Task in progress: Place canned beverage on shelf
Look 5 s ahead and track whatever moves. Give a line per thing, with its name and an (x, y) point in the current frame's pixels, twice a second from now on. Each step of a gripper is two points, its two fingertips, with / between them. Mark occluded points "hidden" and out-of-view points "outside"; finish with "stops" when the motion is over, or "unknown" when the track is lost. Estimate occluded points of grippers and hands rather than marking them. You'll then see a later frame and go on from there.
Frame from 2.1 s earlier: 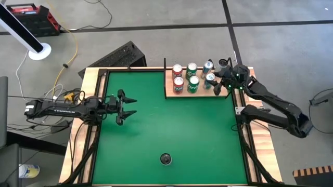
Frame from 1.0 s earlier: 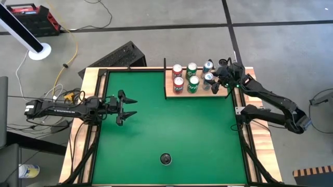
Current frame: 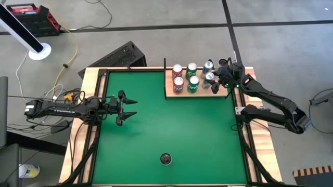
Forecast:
silver can with black top: (166, 159) (166, 159) (166, 159) (166, 159) (166, 159) (166, 159) (166, 159) (166, 159) (166, 159) (176, 150) (202, 112)
robot's left gripper: (137, 103)/(137, 112) (137, 103)/(137, 112) (138, 104)/(137, 113) (138, 105)/(137, 115) (138, 108)/(137, 117) (138, 110)/(136, 118) stops
robot's right gripper: (205, 79)/(210, 73) (207, 78)/(212, 71) (207, 73)/(214, 65) (192, 110)/(191, 98) (182, 158)/(175, 144) (169, 170)/(162, 156) (163, 167)/(157, 153) (164, 167)/(159, 153) (166, 168)/(161, 155) (174, 159)/(171, 148) (198, 117)/(200, 108)

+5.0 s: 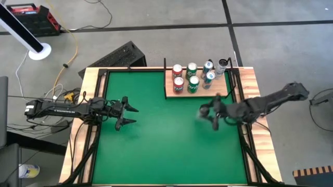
silver can with black top: (202, 112) (211, 101) (220, 89) (223, 84) stops
robot's right gripper: (198, 117)/(200, 108) (213, 92)/(219, 85) (218, 84)/(225, 79) (219, 80)/(227, 76) (219, 80)/(229, 75) (221, 72)/(231, 67) (218, 72)/(229, 69) (217, 76)/(229, 72) (221, 76)/(233, 73) stops

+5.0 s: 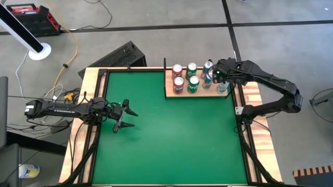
robot's right gripper: (221, 76)/(233, 74) (221, 80)/(234, 79) (221, 83)/(234, 82) (222, 79)/(235, 79) (221, 80)/(233, 80) (220, 78)/(231, 79) (220, 78)/(229, 77) (221, 77)/(229, 76) stops

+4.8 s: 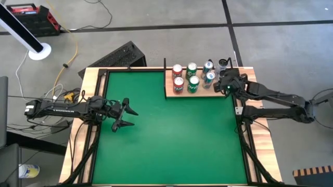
robot's left gripper: (138, 115)/(134, 124) (138, 115)/(134, 124) (138, 115)/(135, 124) (138, 115)/(134, 124) (138, 109)/(135, 119) (139, 103)/(137, 113) (139, 101)/(138, 108) (135, 105)/(135, 107) (132, 107)/(132, 107) stops
robot's right gripper: (221, 77)/(229, 74) (220, 78)/(229, 75) (219, 78)/(230, 75) (219, 74)/(230, 70) (206, 89)/(212, 80) (208, 105)/(211, 95) (208, 100)/(209, 98) (210, 102)/(210, 102) (210, 101)/(210, 101) (211, 97)/(211, 97) (209, 102)/(209, 101)

